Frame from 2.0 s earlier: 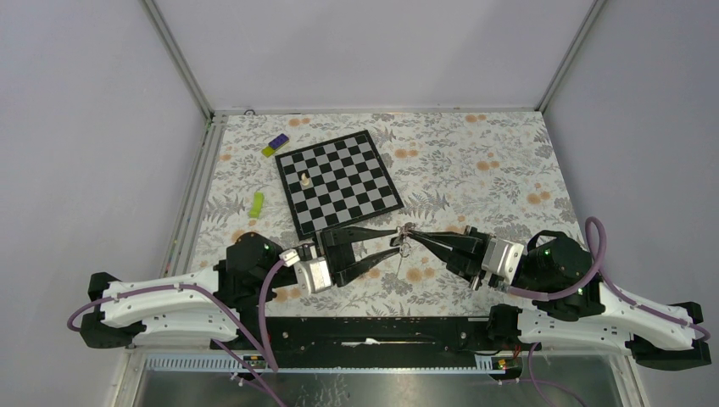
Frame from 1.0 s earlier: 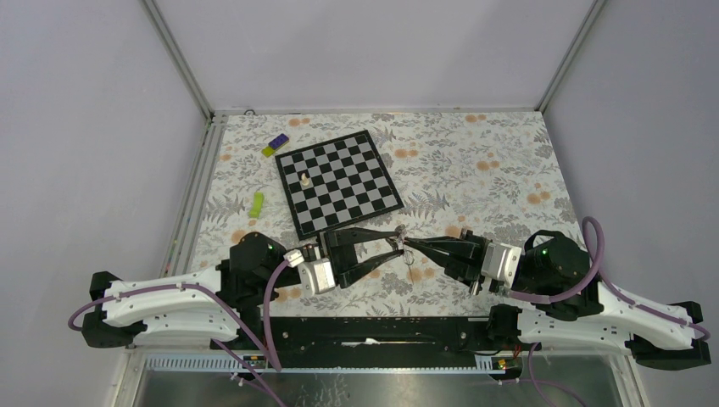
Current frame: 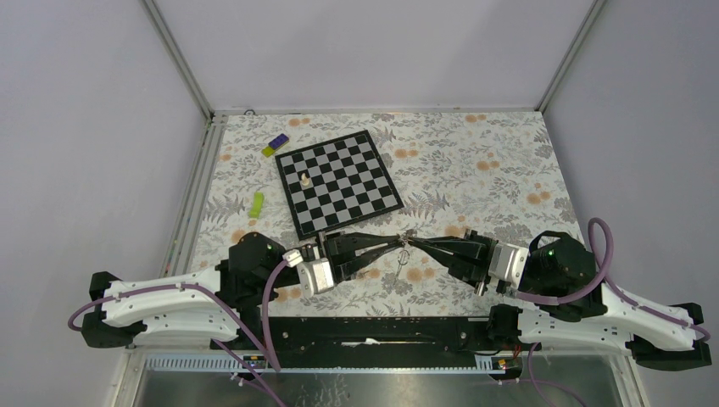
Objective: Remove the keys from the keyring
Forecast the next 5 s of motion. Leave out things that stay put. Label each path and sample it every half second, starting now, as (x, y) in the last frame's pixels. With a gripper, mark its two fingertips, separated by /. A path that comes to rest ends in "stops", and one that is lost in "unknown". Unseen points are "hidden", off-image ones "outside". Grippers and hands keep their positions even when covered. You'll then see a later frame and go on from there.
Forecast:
metal keyring holder with rings: (404, 247) (405, 246) (406, 245) (404, 250) (403, 256) (404, 258) (406, 260) (409, 262) (411, 248) (419, 250) (423, 253)
small key: (400, 242) (401, 240) (401, 240) (400, 245) (398, 252) (398, 254) (400, 253) (401, 253) (408, 243) (418, 249) (417, 256)
robot's left gripper: (401, 240)/(402, 243) (401, 241)/(401, 242) (401, 242)/(401, 243) (399, 250)/(399, 251) (398, 259)/(398, 260) (399, 265)/(399, 265) (405, 263)/(405, 264) (408, 262)/(408, 265) (407, 251)/(408, 276) (402, 235)/(406, 260) (399, 233)/(402, 251)
robot's right gripper: (407, 239)/(407, 239) (409, 237)/(409, 237) (408, 233)/(408, 233) (406, 237)/(406, 237) (406, 241)/(406, 241) (405, 243)/(405, 243) (407, 241)/(407, 241) (405, 241)/(405, 241) (419, 234)/(419, 234) (425, 246)/(425, 246) (421, 250)/(421, 250)

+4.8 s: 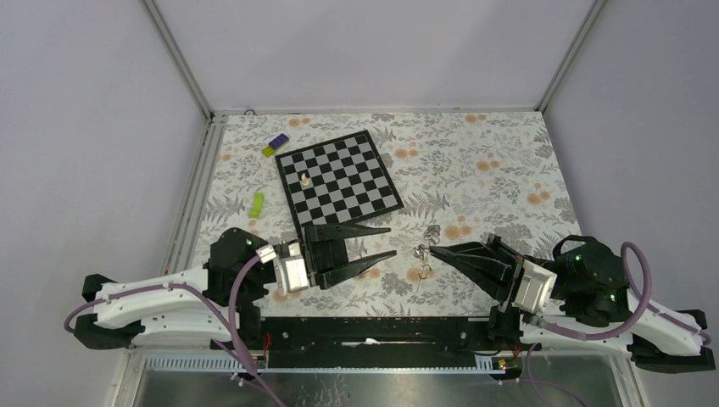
metal keyring holder with rings: (425, 254) (420, 250) (419, 249) (420, 244) (418, 243) (417, 244) (414, 247) (411, 255) (410, 263) (406, 255) (426, 240)
small key: (421, 254) (409, 259) (408, 257) (410, 255) (407, 256) (408, 256) (408, 256) (406, 256) (405, 262) (405, 272) (402, 275)
robot's left gripper: (392, 231)/(396, 252) (405, 238)/(407, 252) (407, 242)/(409, 256) (408, 245)/(409, 259) (413, 248)/(414, 261) (413, 255)/(413, 256) (411, 258)/(411, 259) (408, 259)/(408, 260) (407, 268)/(407, 268) (407, 282)/(407, 282) (403, 279)/(403, 279)
robot's right gripper: (428, 249)/(428, 249) (420, 249)/(420, 249) (421, 247)/(421, 247) (422, 244)/(422, 244) (418, 245)/(418, 245) (417, 245)/(417, 245) (415, 242)/(415, 242) (413, 240)/(413, 240) (413, 246)/(413, 246) (409, 244)/(409, 244) (432, 229)/(432, 229)

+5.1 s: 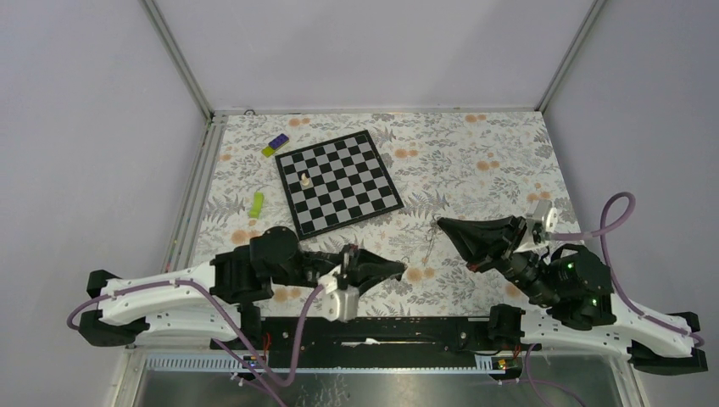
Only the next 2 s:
metal keyring holder with rings: (434, 235) (417, 237) (407, 252) (404, 238) (407, 228)
small key: (400, 274) (376, 261) (368, 266) stops
robot's left gripper: (405, 270)/(405, 270) (392, 245)/(392, 245) (367, 256)/(370, 258) (344, 250)/(370, 259) (335, 231)/(368, 234)
robot's right gripper: (438, 219)/(438, 219) (431, 224)/(431, 224) (420, 249)/(420, 249) (415, 253)/(422, 253) (411, 235)/(438, 233)

